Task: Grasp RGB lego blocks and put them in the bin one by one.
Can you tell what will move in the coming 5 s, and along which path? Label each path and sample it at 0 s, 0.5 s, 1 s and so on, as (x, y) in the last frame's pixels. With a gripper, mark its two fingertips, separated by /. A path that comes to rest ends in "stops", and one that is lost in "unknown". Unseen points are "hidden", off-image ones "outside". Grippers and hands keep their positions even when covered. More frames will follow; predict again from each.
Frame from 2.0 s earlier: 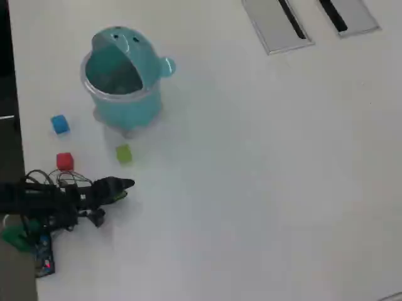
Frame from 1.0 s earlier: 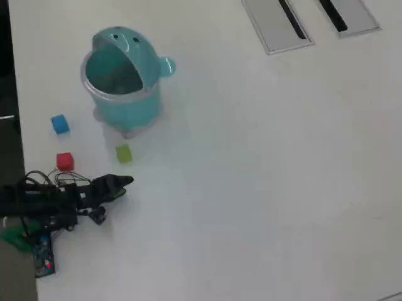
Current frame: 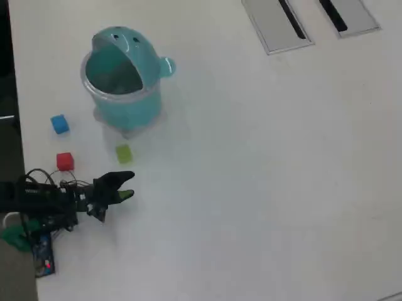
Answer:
gripper: (135, 178)/(133, 188) (139, 169)/(140, 181) (148, 153)/(149, 166) (131, 128)/(138, 141) (94, 134)/(106, 140) (70, 138)/(83, 138) (58, 157)/(72, 154) (56, 169)/(68, 165) (55, 164)/(68, 161) (53, 167)/(65, 165) (52, 164)/(64, 162)

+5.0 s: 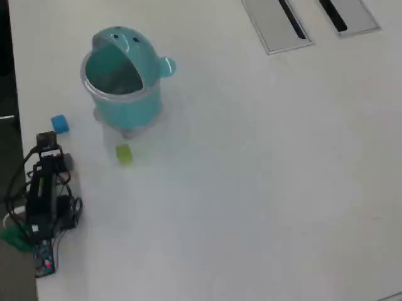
red block: (65, 162) (64, 161) (64, 160) (62, 150) (67, 120) (74, 100) (82, 82) (88, 68) hidden hidden hidden
gripper: (52, 164)/(64, 162) (52, 162)/(64, 160) (59, 163)/(66, 162) (59, 155)/(67, 154) (60, 116)/(68, 118) (66, 101)/(75, 104) (70, 74)/(79, 76) (88, 66)/(95, 69) (94, 65)/(102, 68) (90, 52)/(103, 56) (81, 77)/(94, 79)

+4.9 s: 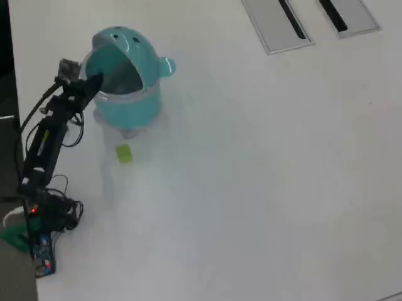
gripper: (83, 70)/(96, 73) (78, 98)/(91, 98) (93, 121)/(104, 123) (97, 140)/(108, 142) (104, 142)/(114, 143) (109, 149)/(120, 152) (114, 151)/(125, 153) (119, 152)/(127, 154) (121, 147)/(127, 149) (118, 145)/(126, 147) (121, 152)/(127, 154)

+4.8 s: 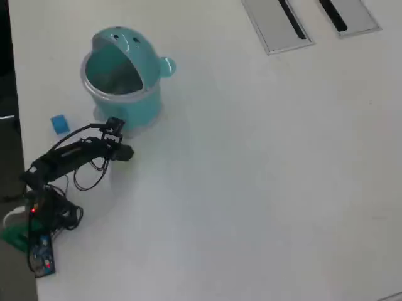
green block: hidden hidden hidden (106, 110) (95, 83) (100, 68) hidden hidden hidden hidden hidden
gripper: (119, 151)/(126, 153) (121, 150)/(127, 152) (114, 135)/(120, 137) (104, 111)/(110, 113) (90, 77)/(97, 78) (98, 60)/(106, 62) (100, 60)/(112, 62) (75, 70)/(88, 71) (56, 100)/(70, 99) (47, 132)/(61, 129) (51, 130)/(64, 128)

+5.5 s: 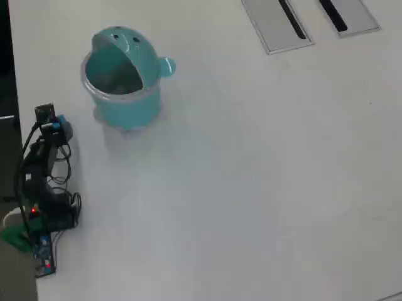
blue block: (60, 124) (59, 124) (58, 122) (57, 117) (58, 104) (72, 100) (87, 91) (101, 78) hidden hidden hidden
gripper: (51, 131)/(63, 128) (52, 127)/(64, 124) (55, 124)/(65, 122) (57, 123)/(64, 122) (47, 96)/(55, 95) (68, 96)/(76, 97) (81, 77)/(89, 80) (100, 74)/(107, 76) (102, 71)/(113, 74) (92, 68)/(104, 74) (92, 69)/(104, 78)

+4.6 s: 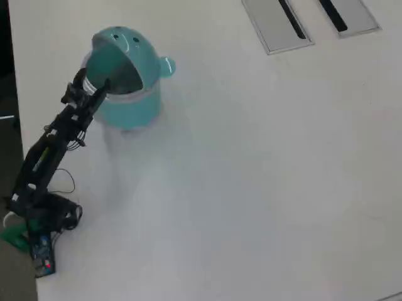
gripper: (92, 69)/(104, 75) (93, 71)/(104, 80) (106, 85)/(115, 94) (134, 125)/(139, 133) (141, 147)/(146, 154) (139, 170)/(141, 175) (134, 174)/(135, 180) (134, 175)/(135, 181) (135, 179)/(132, 186) (133, 186)/(128, 193) (133, 189)/(127, 195)

